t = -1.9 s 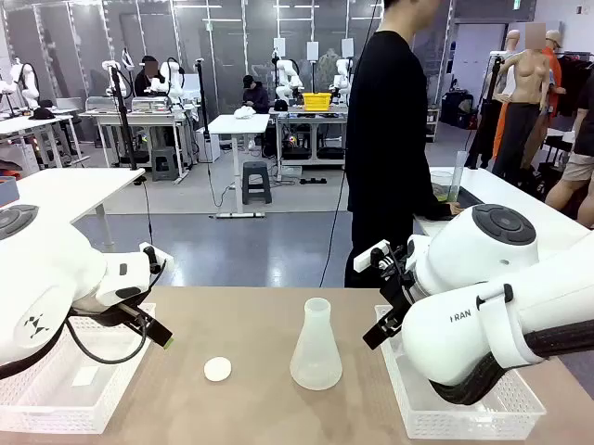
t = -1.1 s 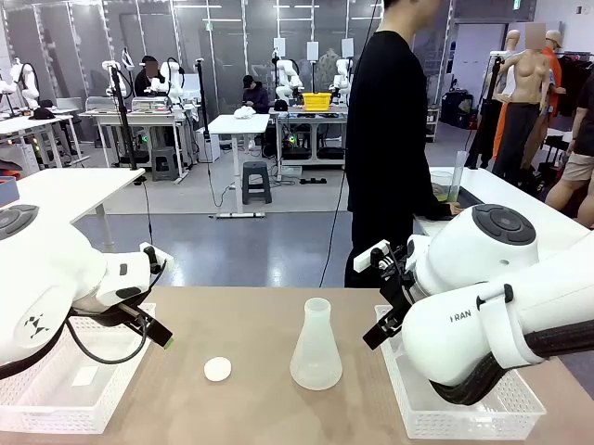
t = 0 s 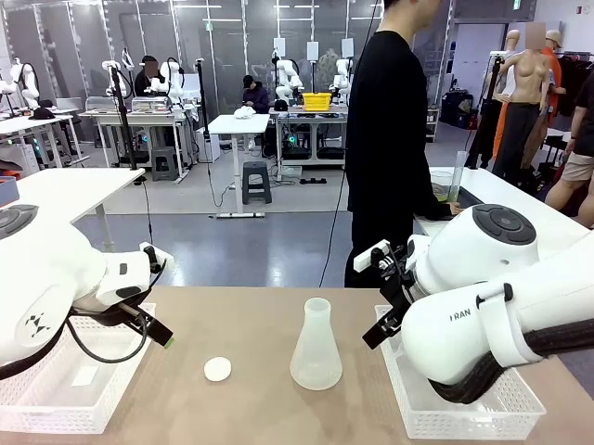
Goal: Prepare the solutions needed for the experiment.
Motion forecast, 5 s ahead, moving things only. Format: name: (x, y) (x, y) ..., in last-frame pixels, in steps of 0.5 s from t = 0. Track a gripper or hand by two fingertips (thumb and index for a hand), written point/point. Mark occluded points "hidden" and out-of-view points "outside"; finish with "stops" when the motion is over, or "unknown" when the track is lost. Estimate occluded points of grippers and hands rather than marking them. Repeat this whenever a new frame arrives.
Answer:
plastic graduated cylinder: (457, 179) (457, 179) (457, 179) (457, 179) (455, 179) (442, 176) (421, 173) (367, 179) (298, 189) (275, 199) (271, 210)
clear plastic beaker: (440, 186) (440, 186) (440, 186) (440, 186) (440, 186) (440, 186) (442, 186) (418, 189) (355, 196) (326, 210) (324, 227)
hand on the left: (459, 205)/(465, 210) outside outside outside outside (442, 186)/(447, 190) (422, 181)/(426, 187) (368, 186)/(372, 194) (298, 193)/(303, 202) (278, 205)/(279, 214) (277, 217)/(274, 228)
hand on the right: outside outside outside outside outside (427, 176)/(433, 173) (429, 176)/(436, 173) (410, 176)/(418, 175) (357, 179)/(367, 181) (332, 190)/(342, 195) (331, 204)/(342, 212)
robot's left gripper: (169, 343)/(140, 323) (183, 310)/(158, 300) (190, 322)/(164, 310) (202, 248)/(193, 263) (168, 213)/(183, 246) (138, 219)/(158, 258) (143, 230)/(157, 270) stops
robot's right gripper: (400, 320)/(369, 342) (391, 294)/(358, 307) (388, 305)/(355, 320) (375, 265)/(347, 260) (358, 255)/(350, 232) (368, 264)/(373, 234) (365, 258)/(370, 228) (368, 259)/(372, 230) (380, 257)/(373, 250) (394, 264)/(386, 270) (396, 270)/(393, 285)

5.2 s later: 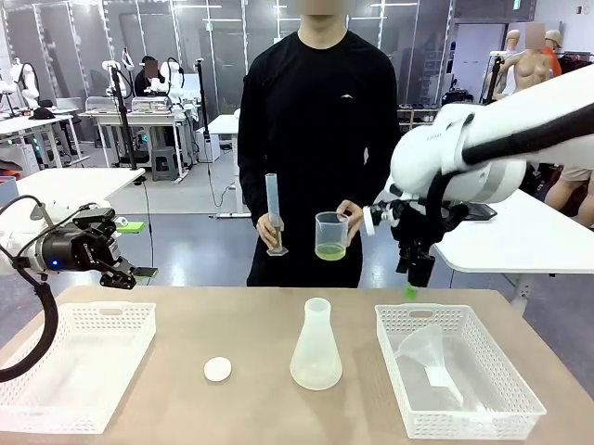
translucent plastic funnel: (428, 356) (428, 356) (428, 356) (428, 356) (428, 356) (428, 356) (428, 356) (428, 356) (427, 356) (426, 346) (425, 317)
plastic graduated cylinder: (275, 215) (250, 230) (227, 245) (223, 246) (218, 246) (218, 247) (224, 249) (229, 252) (235, 256) stops
clear plastic beaker: (331, 236) (316, 255) (291, 262) (296, 261) (301, 260) (306, 258) (309, 261) (307, 272) (306, 280) stops
hand on the left: (281, 222)/(277, 233) (258, 239)/(251, 250) (237, 254)/(231, 265) (233, 255)/(227, 266) (229, 256)/(223, 266) (229, 257)/(223, 268) (235, 259)/(230, 270) (241, 262)/(234, 273) (246, 266)/(239, 277) stops
hand on the right: (339, 211)/(350, 220) (325, 231)/(334, 238) (299, 235)/(310, 244) (302, 235)/(313, 242) (306, 235)/(317, 241) (311, 232)/(322, 238) (314, 235)/(326, 241) (315, 247)/(326, 253) (315, 255)/(325, 261) stops
robot's right gripper: (401, 274)/(406, 297) (416, 285)/(430, 310) (416, 286)/(430, 311) (420, 300)/(434, 323) (417, 317)/(430, 335) (421, 328)/(435, 342) (422, 336)/(437, 347) (425, 343)/(434, 349) (427, 346)/(429, 348) (429, 345)/(429, 346) (424, 314)/(425, 315)

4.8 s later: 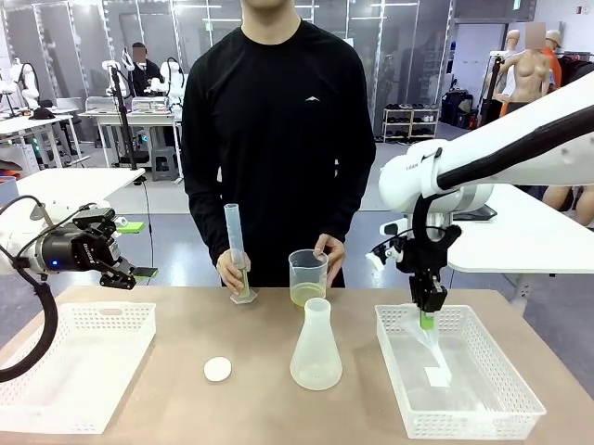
translucent plastic funnel: (425, 337) (424, 286) (426, 238) (427, 237) (419, 237) (379, 239) (343, 235) (307, 231) (311, 242) (315, 253) (317, 267)
robot's right gripper: (426, 330)/(427, 331) (425, 279)/(426, 281) (434, 241)/(434, 244) (439, 246)/(439, 249) (438, 243)/(438, 245) (387, 248)/(388, 250) (327, 239)/(328, 242) (317, 242)/(318, 245) (320, 247)/(321, 250) (323, 264)/(324, 267) (324, 278)/(325, 280)

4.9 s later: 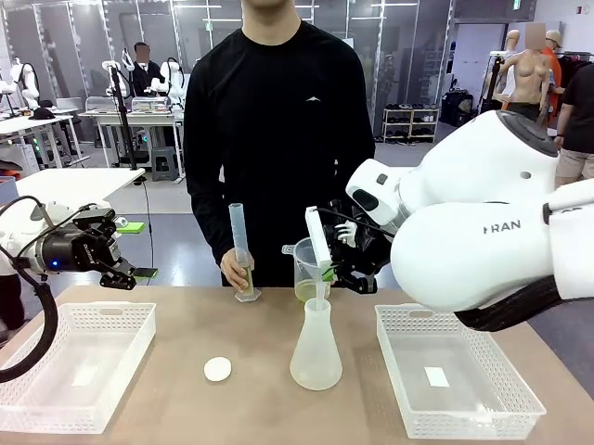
translucent plastic funnel: (317, 264) (317, 276) (317, 288) (317, 294) stops
clear plastic beaker: (313, 275) (311, 275) (311, 275) (311, 275) (312, 275) (313, 275) (314, 275) (315, 275) (319, 272) (337, 255) (351, 242)
hand on the left: (252, 263)/(246, 275) (252, 263)/(246, 275) (252, 263)/(246, 275) (252, 263)/(246, 275) (252, 263)/(246, 275) (252, 263)/(246, 275) (253, 264)/(246, 276) (253, 264)/(246, 276) (250, 264)/(243, 276) (240, 253)/(235, 268) (239, 239)/(235, 259)
hand on the right: (322, 250)/(332, 258) (321, 250)/(332, 257) (321, 249)/(331, 257) (321, 249)/(331, 257) (322, 249)/(332, 257) (322, 249)/(332, 257) (323, 249)/(333, 257) (324, 249)/(334, 257) (328, 248)/(339, 254) (345, 231)/(357, 236) (357, 215)/(370, 218)
robot's right gripper: (325, 275)/(325, 278) (322, 288)/(322, 290) (324, 298)/(324, 300) (322, 301)/(323, 310) (317, 293)/(324, 323) (320, 290)/(329, 328) (320, 287)/(330, 328) (320, 287)/(330, 328) (320, 246)/(329, 289) (388, 204)/(390, 247) (469, 213)/(457, 241)

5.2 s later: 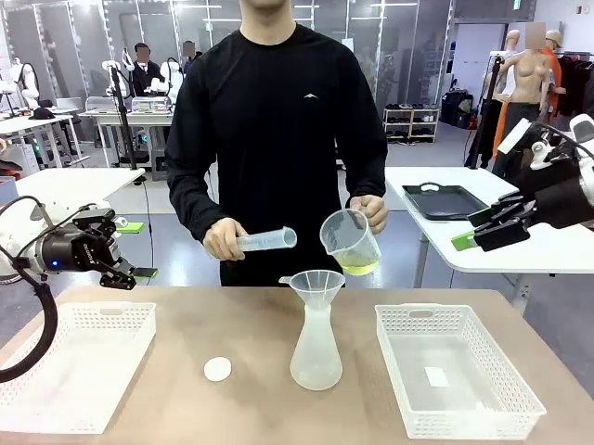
plastic graduated cylinder: (253, 243) (260, 248) (262, 249) (263, 250) (263, 249) (264, 248) (263, 248) (264, 246) (265, 243) (259, 241) (252, 240)
hand on the left: (246, 235)/(240, 257) (250, 237)/(240, 255) (252, 237)/(240, 254) (252, 237)/(240, 254) (252, 236)/(240, 253) (252, 233)/(240, 251) (253, 232)/(240, 249) (255, 230)/(240, 246) (257, 226)/(241, 241) (252, 229)/(241, 245) (246, 235)/(240, 251)
hand on the right: (356, 213)/(368, 216) (353, 216)/(365, 218) (350, 218)/(362, 219) (347, 220)/(360, 220) (344, 222)/(357, 222) (345, 221)/(357, 221) (342, 221)/(354, 221) (335, 222)/(347, 221) (326, 223)/(336, 221) (332, 222)/(342, 222) (343, 221)/(351, 224)
robot's right gripper: (470, 223)/(455, 243) (469, 221)/(453, 242) (460, 248)/(450, 253) (444, 269)/(449, 248) (442, 289)/(445, 258) (441, 282)/(448, 247) (439, 274)/(448, 238) stops

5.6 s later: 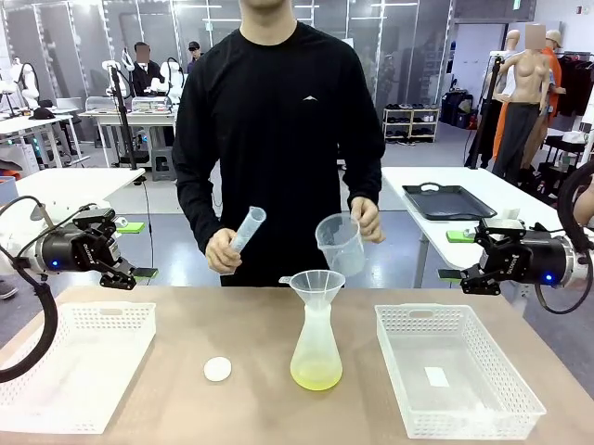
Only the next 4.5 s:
plastic graduated cylinder: (242, 239) (232, 238) (221, 236) (227, 237) (291, 223) (339, 257) (386, 290) (405, 303) stops
clear plastic beaker: (341, 245) (330, 244) (319, 244) (320, 246) (398, 254) (421, 286) (443, 318) (452, 331) stops
hand on the left: (239, 241)/(239, 258) (234, 242)/(231, 255) (228, 242)/(223, 253) (237, 241)/(232, 253) (296, 229)/(299, 240) (334, 258)/(338, 271) (371, 286)/(378, 301) (301, 277)/(306, 286) (218, 280)/(214, 289) (211, 285)/(206, 293)
hand on the right: (355, 220)/(363, 226) (340, 219)/(348, 225) (324, 218)/(334, 223) (330, 221)/(339, 227) (402, 225)/(414, 229) (425, 254)/(442, 261) (449, 283)/(470, 292) (416, 278)/(428, 289) (337, 272)/(343, 281) (331, 269)/(338, 278)
robot's right gripper: (437, 274)/(447, 238) (437, 274)/(447, 238) (437, 270)/(445, 234) (439, 260)/(426, 230) (452, 270)/(417, 251) (452, 272)/(414, 253) (453, 271)/(415, 253) (437, 265)/(395, 250) (399, 270)/(357, 257) (375, 275)/(334, 262)

